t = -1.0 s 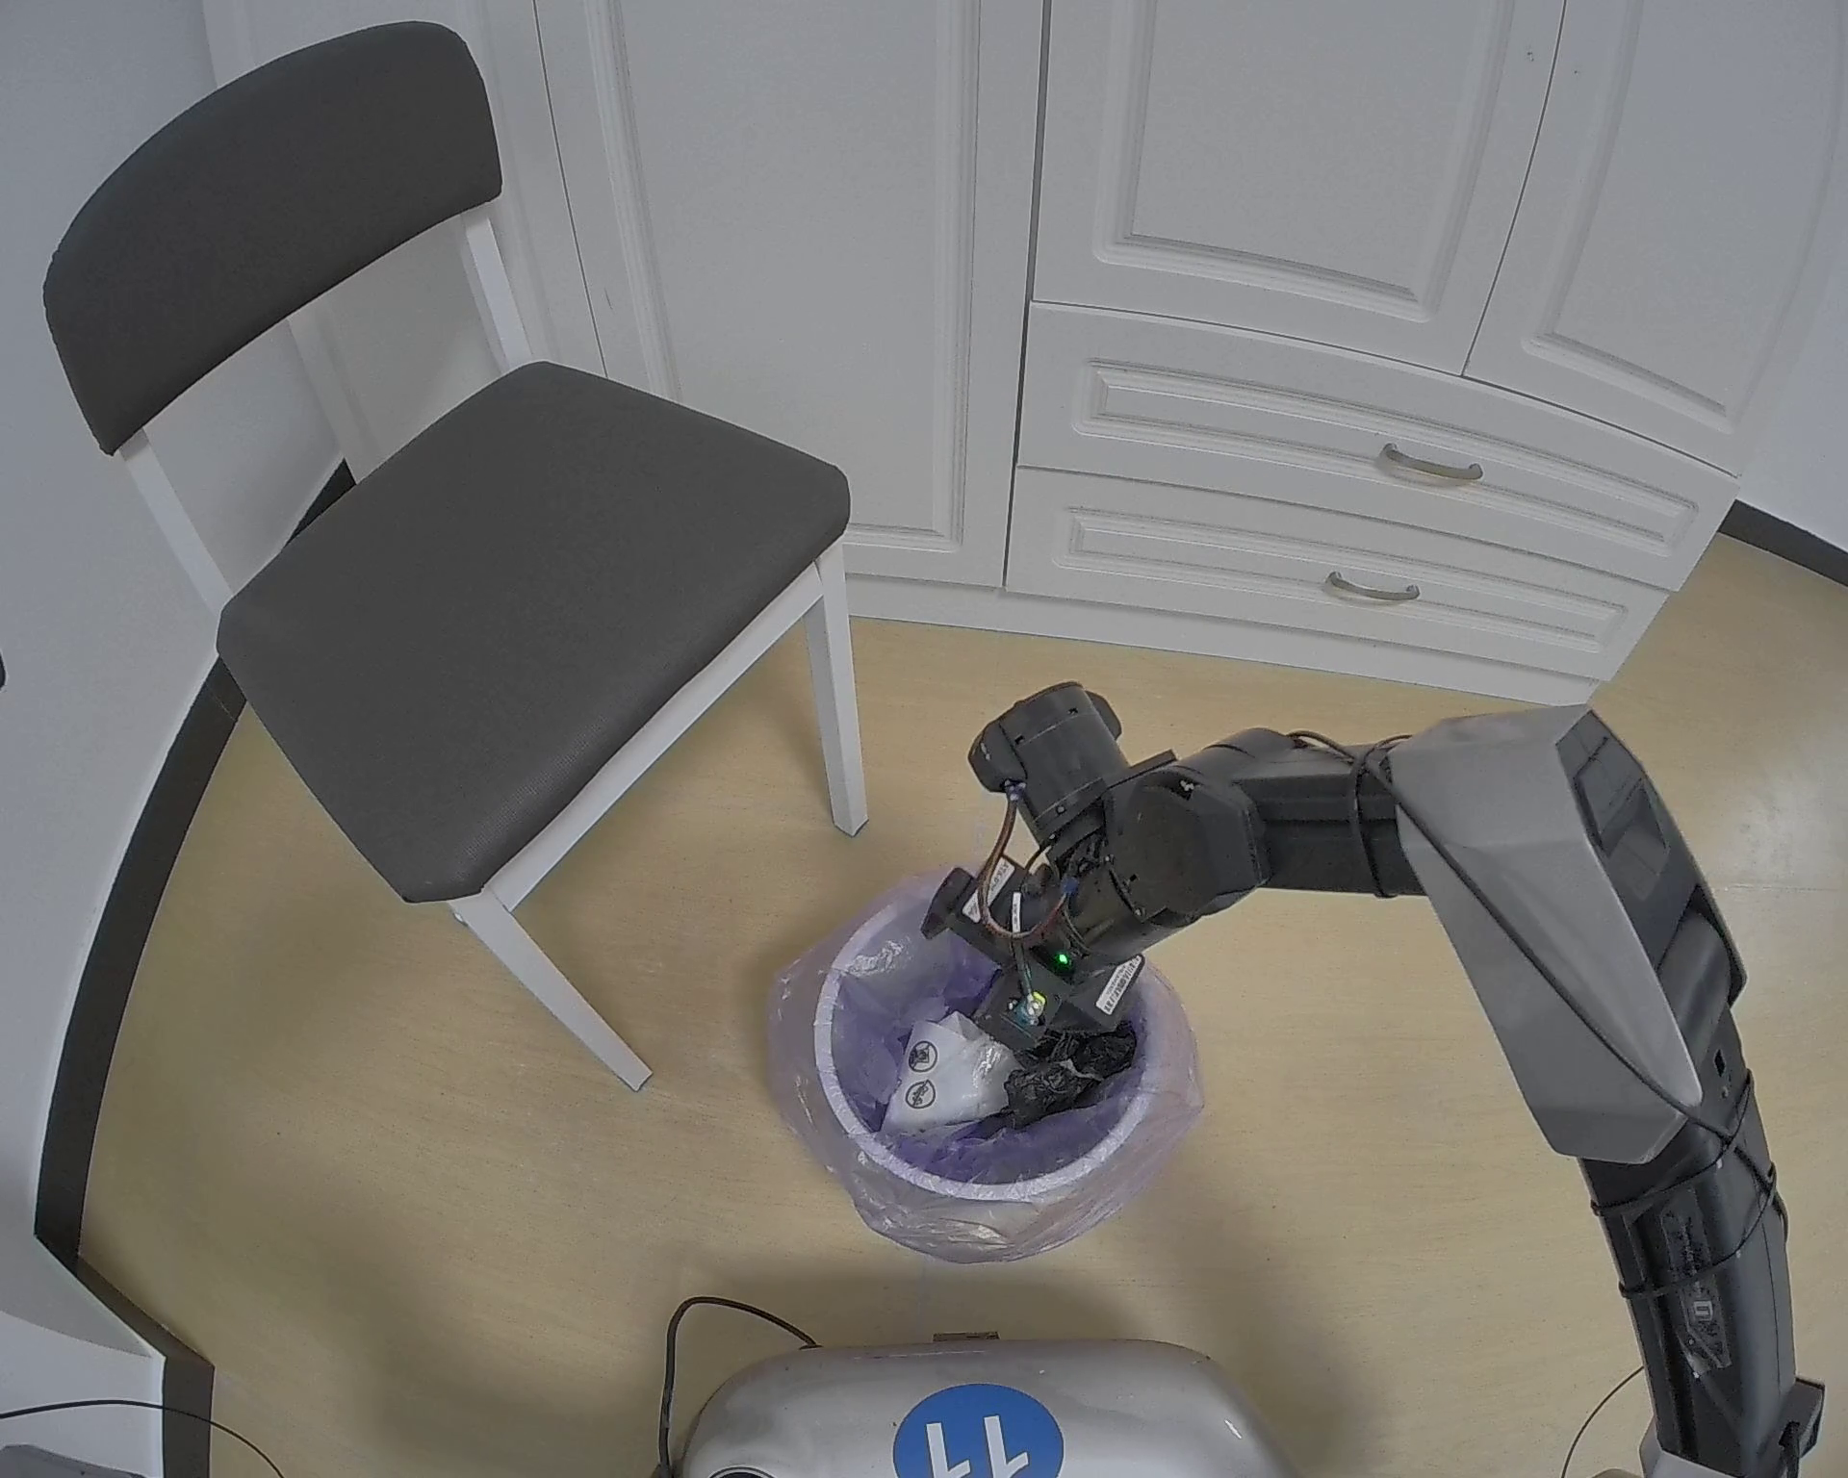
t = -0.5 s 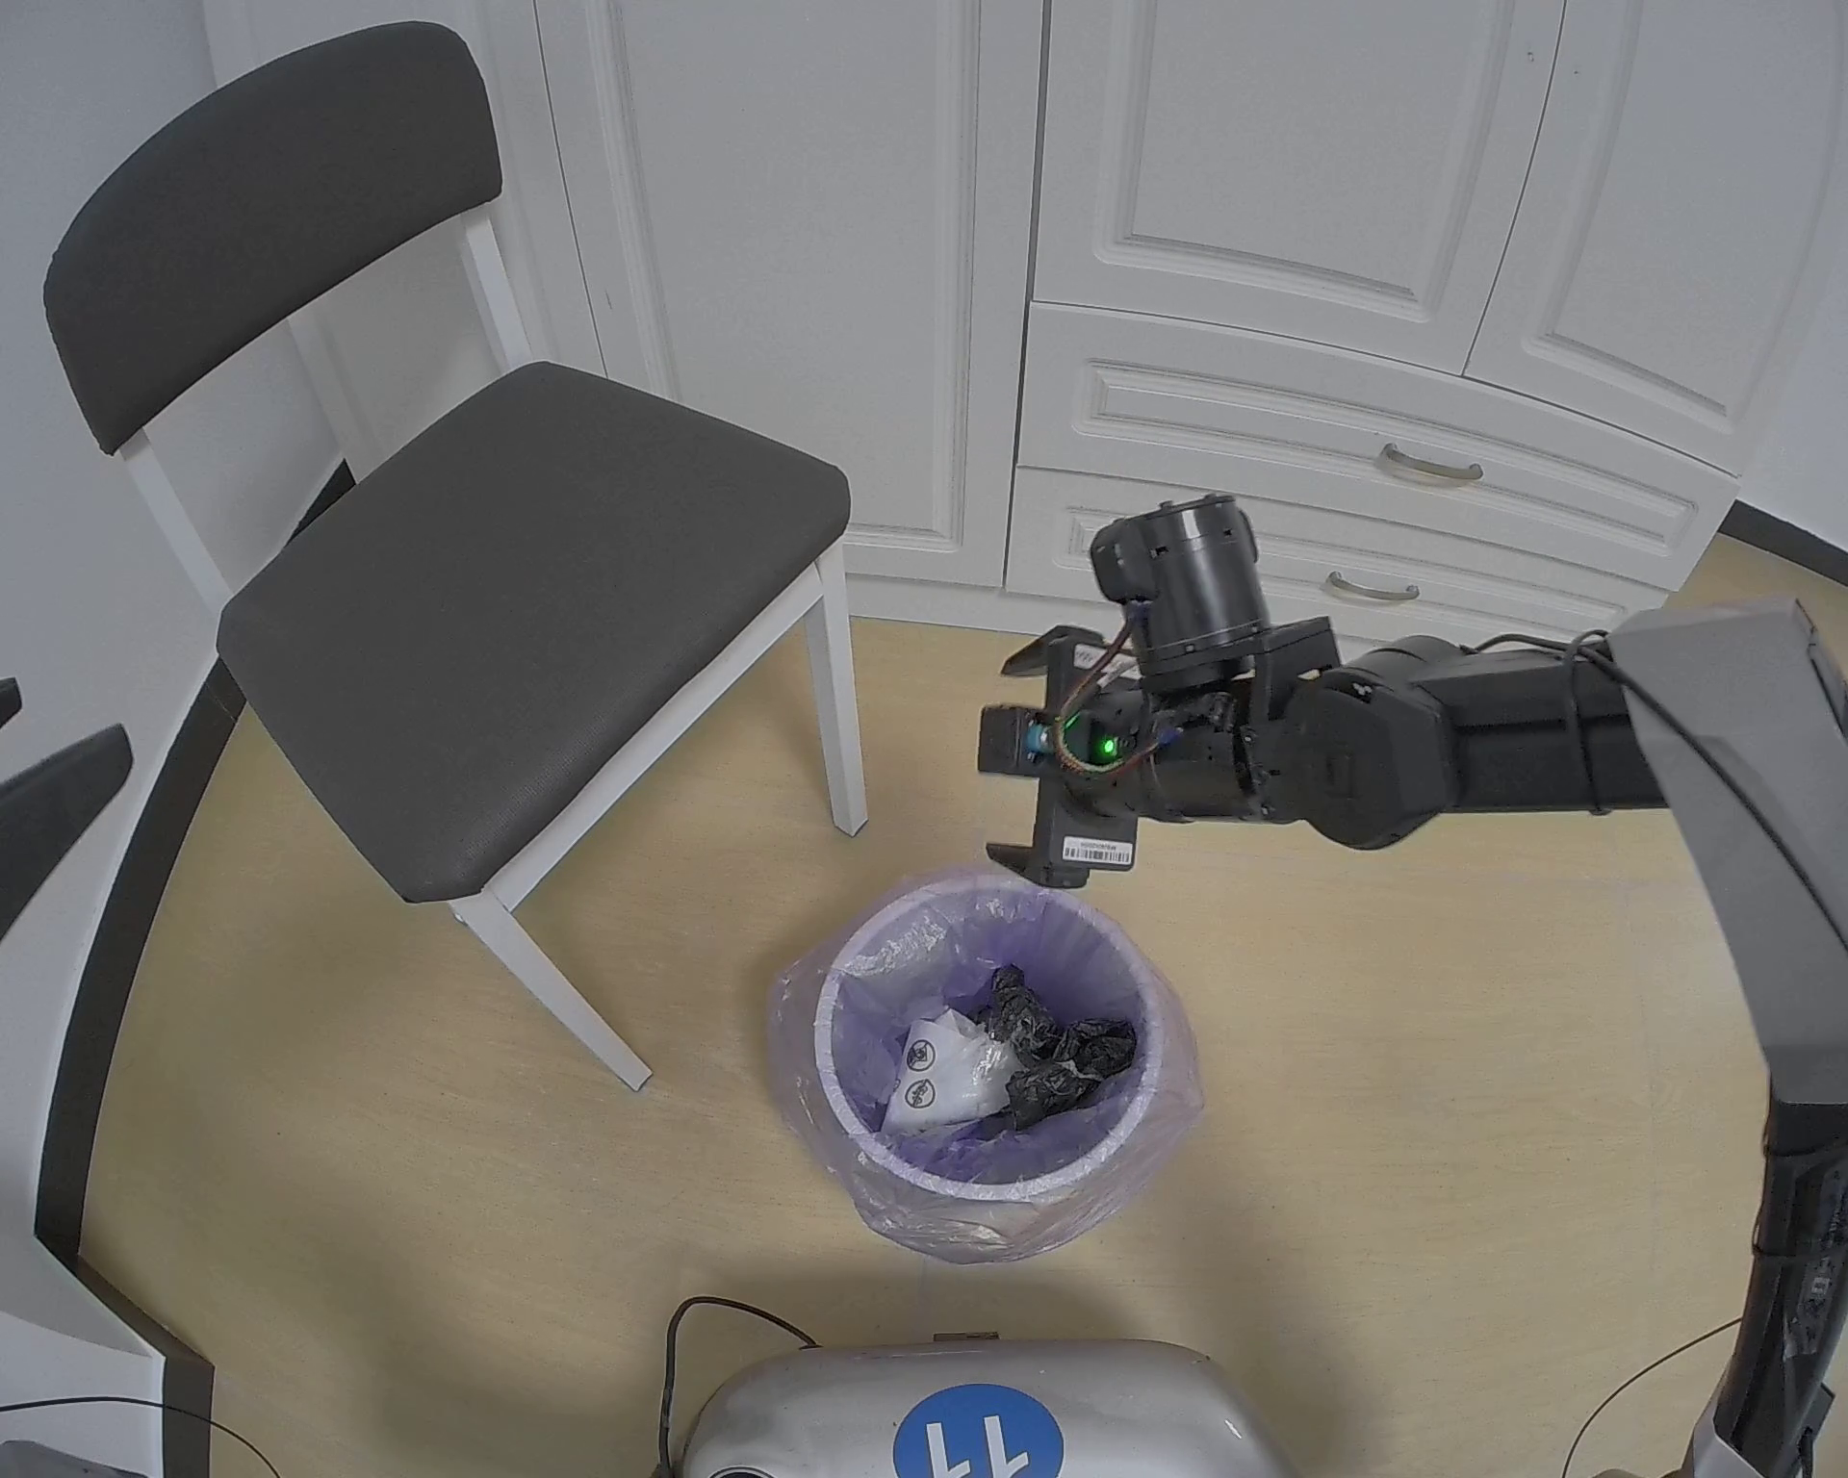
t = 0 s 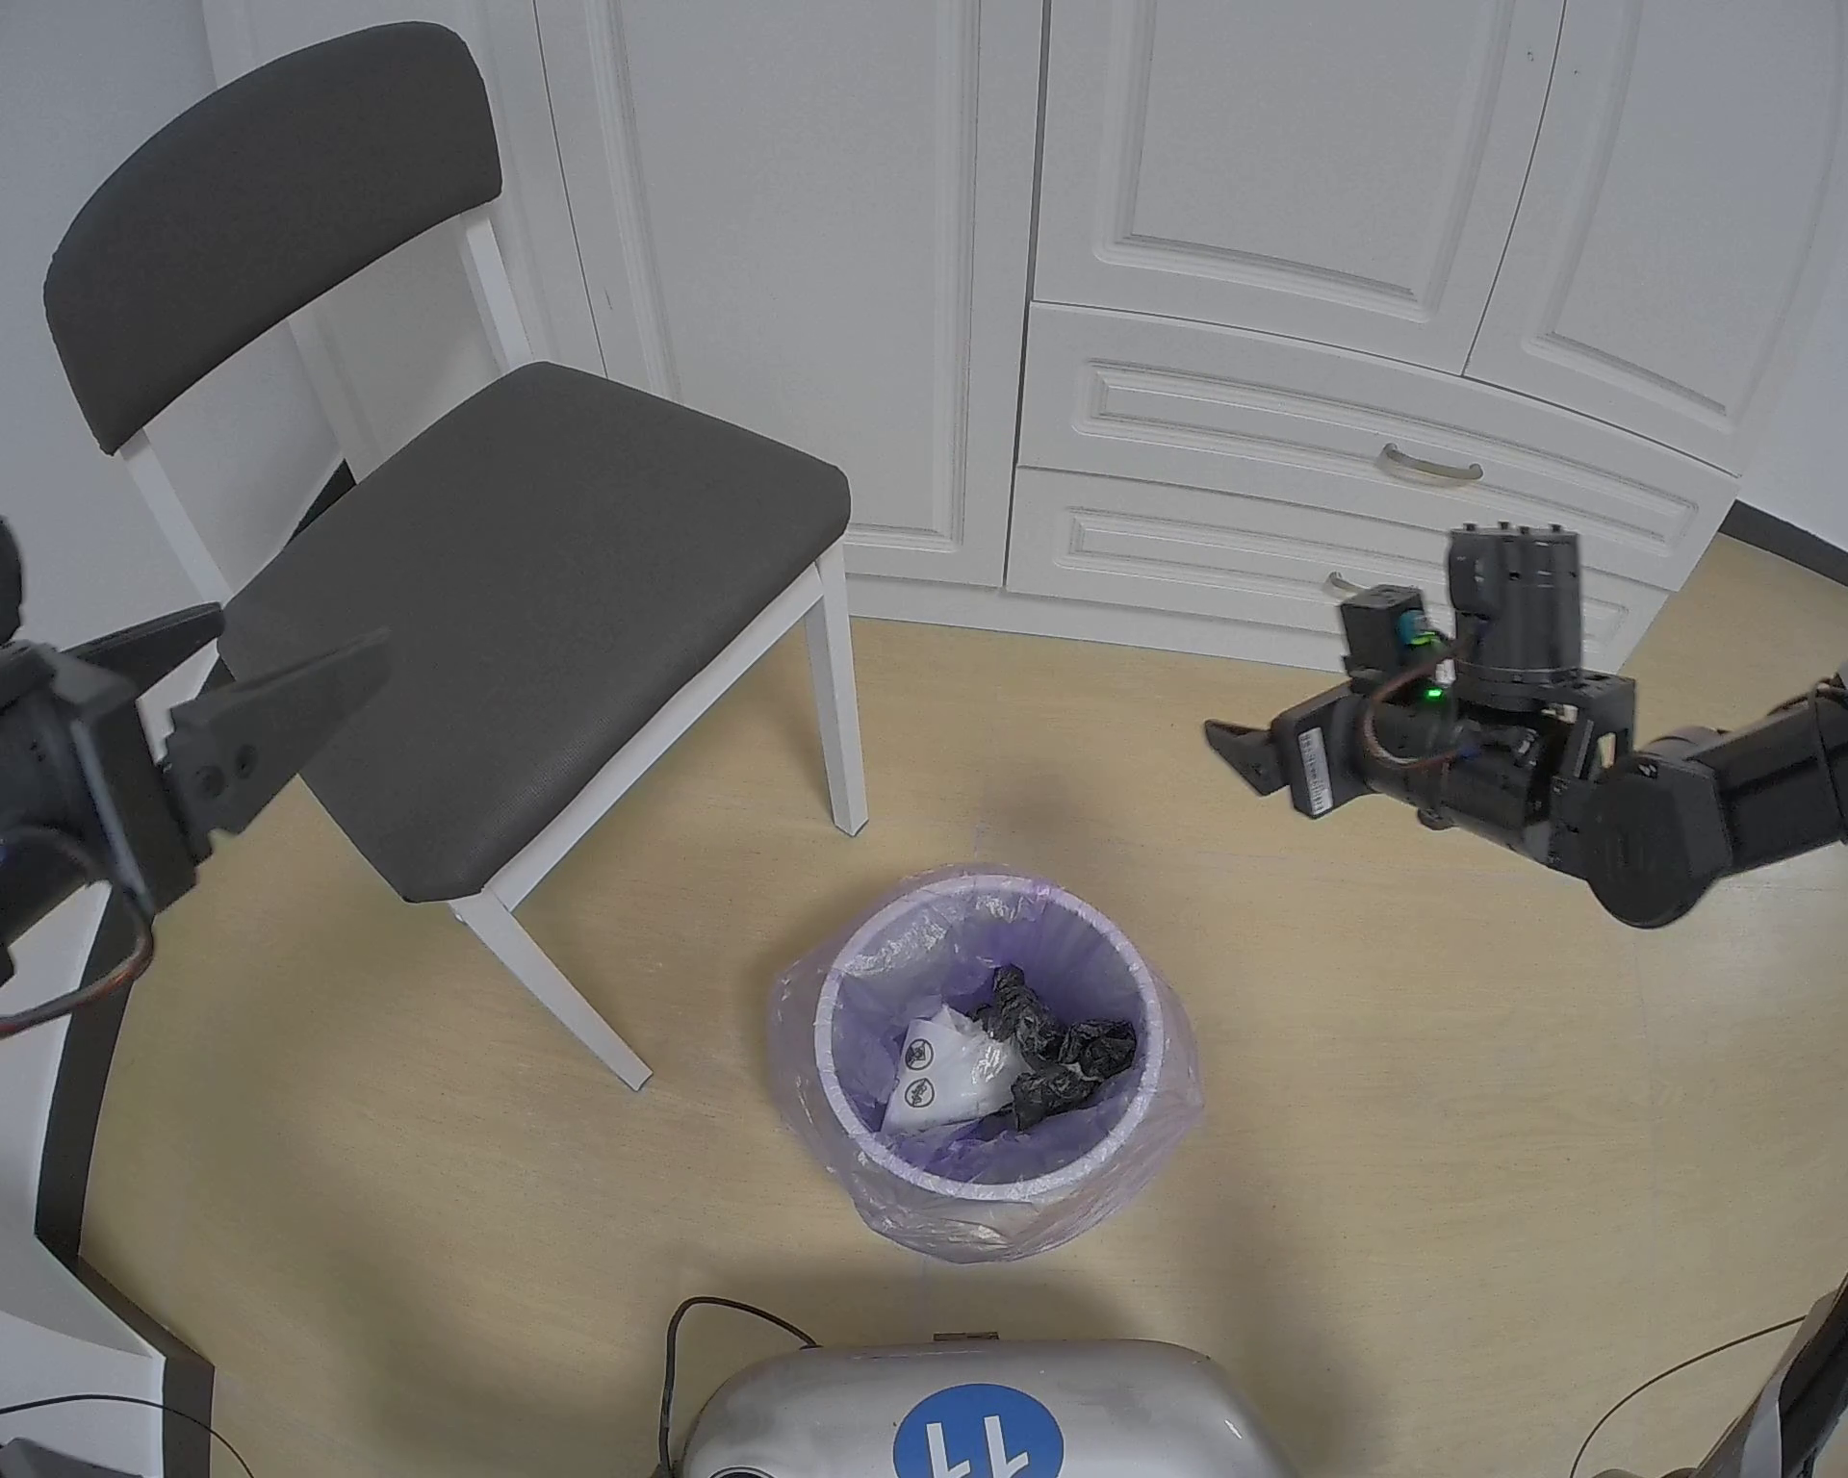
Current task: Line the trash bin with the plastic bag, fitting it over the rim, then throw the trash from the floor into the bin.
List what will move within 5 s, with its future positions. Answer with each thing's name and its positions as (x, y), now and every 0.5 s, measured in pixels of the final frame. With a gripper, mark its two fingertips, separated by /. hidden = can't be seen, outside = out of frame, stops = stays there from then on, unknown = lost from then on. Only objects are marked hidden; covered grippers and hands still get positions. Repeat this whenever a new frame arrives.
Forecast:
robot's left gripper: (220, 615)/(380, 638) (272, 568)/(420, 551) (246, 523)/(387, 498) (183, 496)/(324, 463) (89, 577)/(219, 550) outside/(98, 725) outside outside outside outside (5, 1175)/(112, 1227)
robot's right gripper: (1217, 727)/(1348, 668) (1374, 704)/(1494, 721) (1432, 618)/(1552, 641) (1554, 532)/(1675, 564) (1751, 564)/outside outside outside outside outside outside outside

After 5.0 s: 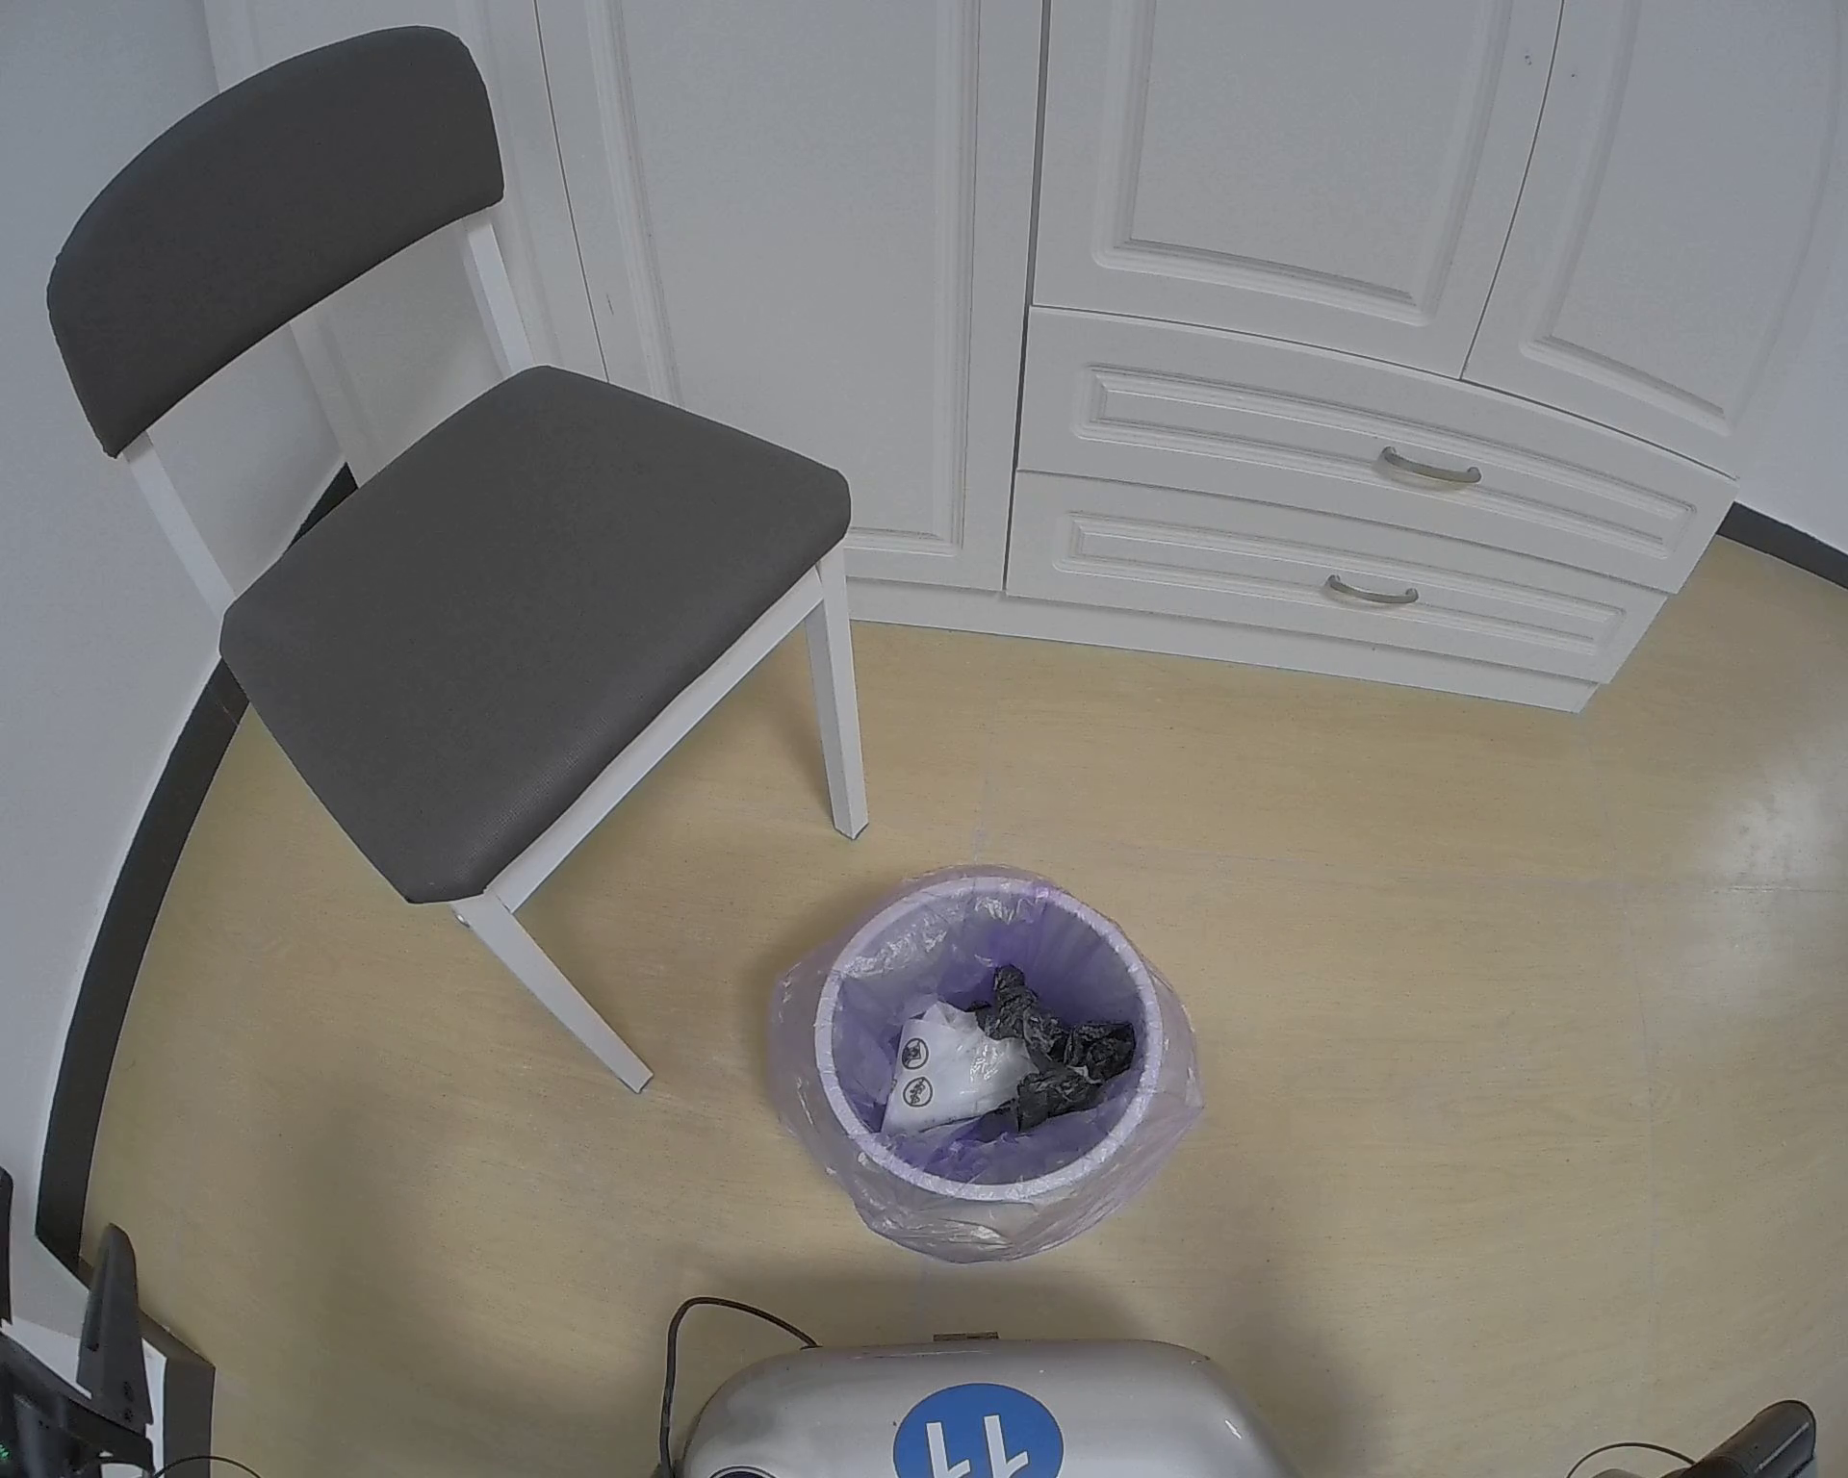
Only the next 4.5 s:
robot's left gripper: (5, 1175)/(112, 1227) (50, 1232)/(161, 1263) (76, 1237)/(207, 1300) stops
robot's right gripper: outside outside outside outside (1727, 1252)/outside (1716, 1265)/(1846, 1157) (1663, 1332)/(1788, 1194) (1717, 1262)/(1834, 1176) (1678, 1307)/(1787, 1214) (1683, 1300)/(1791, 1212)

